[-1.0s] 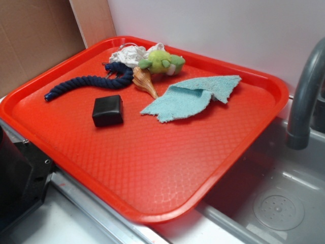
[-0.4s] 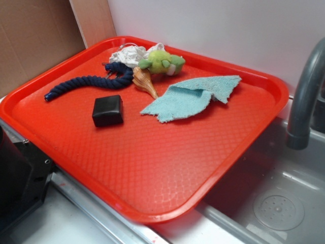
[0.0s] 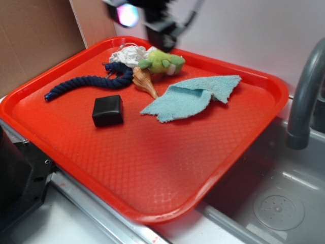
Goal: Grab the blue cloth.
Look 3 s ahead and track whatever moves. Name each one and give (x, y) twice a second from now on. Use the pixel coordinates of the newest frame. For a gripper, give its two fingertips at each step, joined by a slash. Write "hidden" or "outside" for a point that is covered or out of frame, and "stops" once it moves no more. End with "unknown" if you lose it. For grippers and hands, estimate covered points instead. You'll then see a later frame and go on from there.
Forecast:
light blue cloth: (190, 97) (190, 97) (190, 97) (185, 93) (155, 71) (126, 48) (96, 25)
robot's right gripper: (133, 30)/(164, 48) (183, 63)/(197, 84) (183, 73)/(192, 95) (214, 94)/(222, 116) (203, 133)/(208, 150) (176, 128)/(179, 136) (107, 30)/(115, 34)

